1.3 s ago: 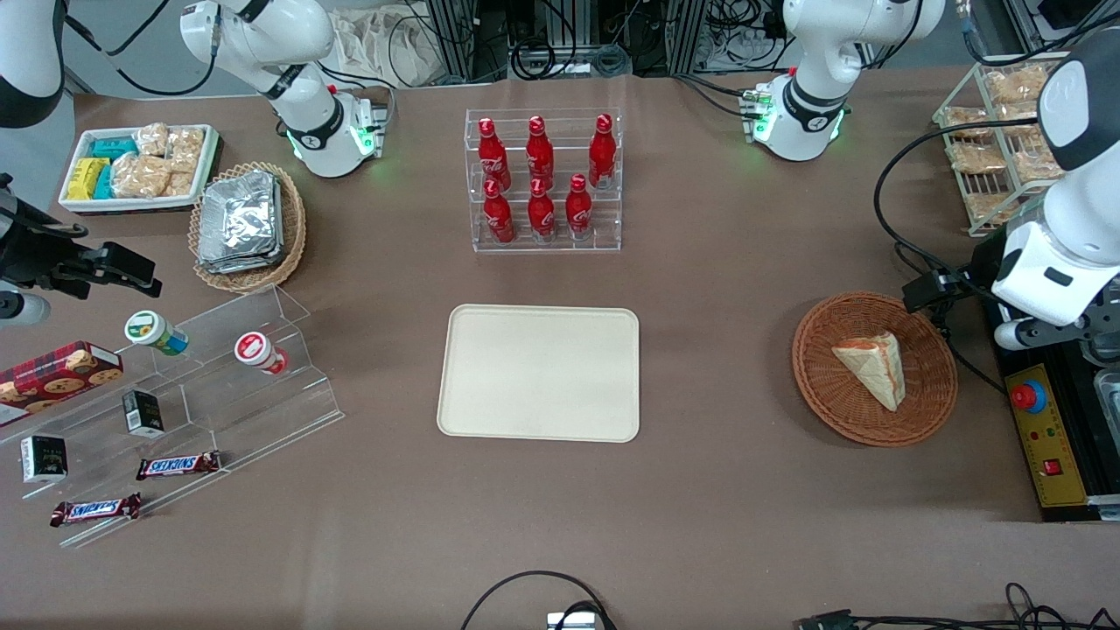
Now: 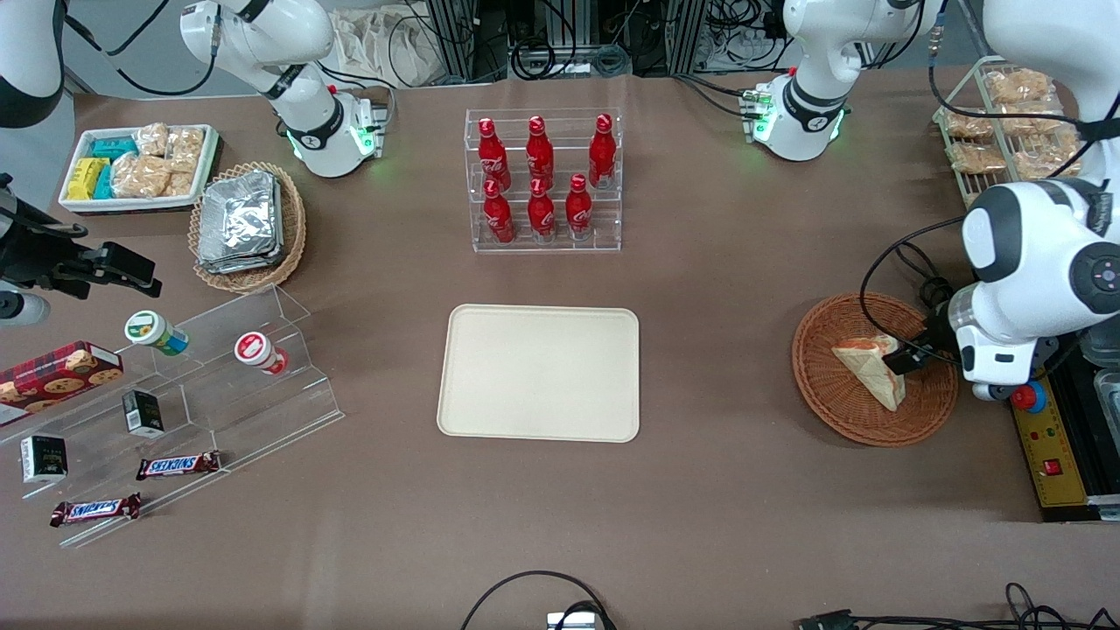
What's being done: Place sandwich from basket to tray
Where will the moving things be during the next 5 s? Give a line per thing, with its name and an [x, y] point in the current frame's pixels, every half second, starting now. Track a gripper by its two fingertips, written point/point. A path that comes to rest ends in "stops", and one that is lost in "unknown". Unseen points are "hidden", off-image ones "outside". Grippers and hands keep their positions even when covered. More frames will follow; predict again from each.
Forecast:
wrapped triangular sandwich: [873, 367] [873, 367] [873, 367] [876, 368] [892, 369] [932, 352] [841, 344] hidden [614, 379] [611, 389] [613, 393]
gripper: [889, 360]/[925, 326] [878, 364]/[906, 328] [876, 363]/[901, 328] [866, 369]/[883, 342] [877, 369]/[888, 355] [922, 342]/[934, 335] [863, 324]/[879, 322] [677, 327]/[691, 327] [616, 359]/[628, 358] [608, 371]/[620, 370] [602, 378]/[635, 375]

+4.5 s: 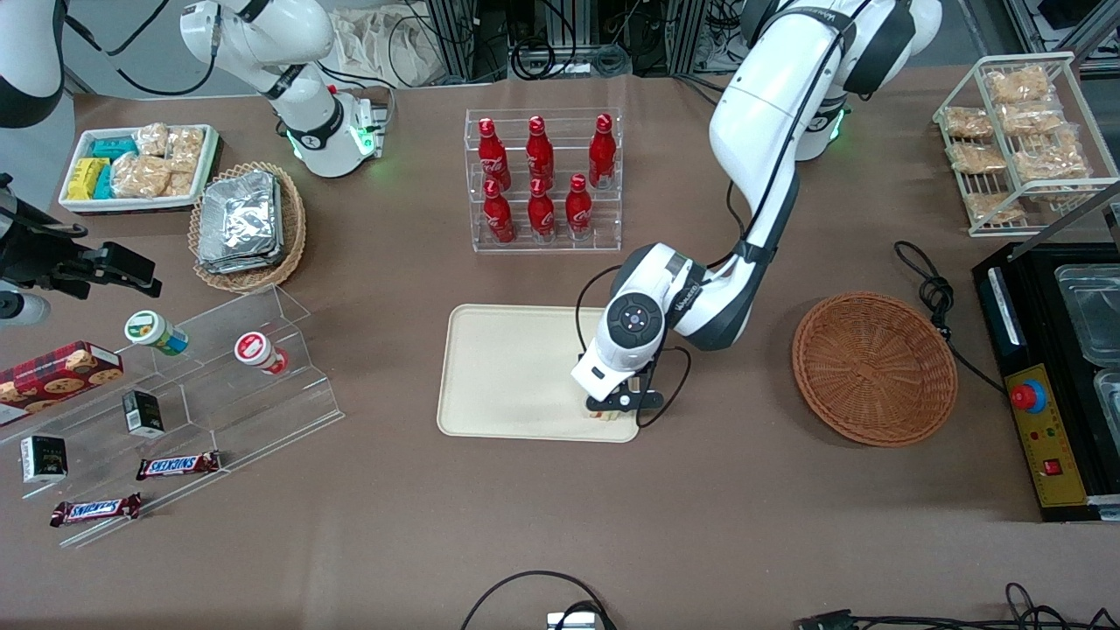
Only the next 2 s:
gripper: [609, 370]/[620, 370] [602, 379]/[634, 377] [615, 360]/[665, 355] [684, 311]/[736, 307] [809, 289]/[868, 287]

